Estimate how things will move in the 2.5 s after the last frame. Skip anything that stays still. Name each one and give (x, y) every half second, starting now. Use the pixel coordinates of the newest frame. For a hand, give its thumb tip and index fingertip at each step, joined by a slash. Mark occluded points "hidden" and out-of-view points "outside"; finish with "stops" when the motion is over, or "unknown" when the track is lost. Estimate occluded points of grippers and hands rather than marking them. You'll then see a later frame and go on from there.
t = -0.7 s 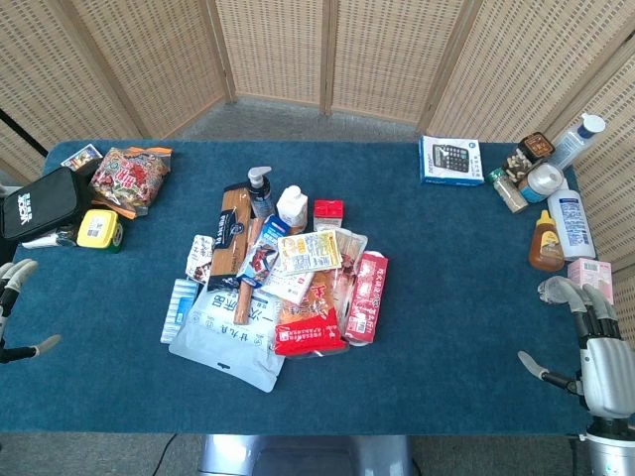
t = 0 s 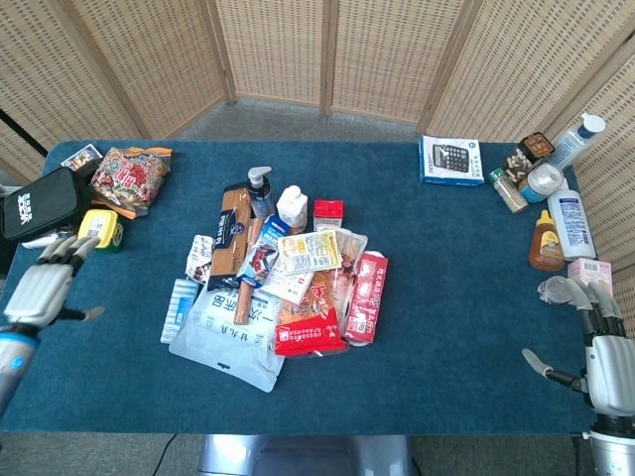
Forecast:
small white snack packet: (200, 259) (200, 259) (200, 259) (200, 258) (193, 254) (160, 246)
left robot hand: (103, 309)/(98, 239) (160, 285)/(167, 219) (195, 282)/(208, 222) (203, 271)/(210, 236) (191, 268)/(196, 245) (156, 265)/(154, 238)
right robot hand: (523, 350)/(559, 281) (531, 346)/(577, 277) (537, 344)/(588, 276) (542, 343)/(595, 275) (539, 344)/(592, 275) (533, 346)/(586, 276)

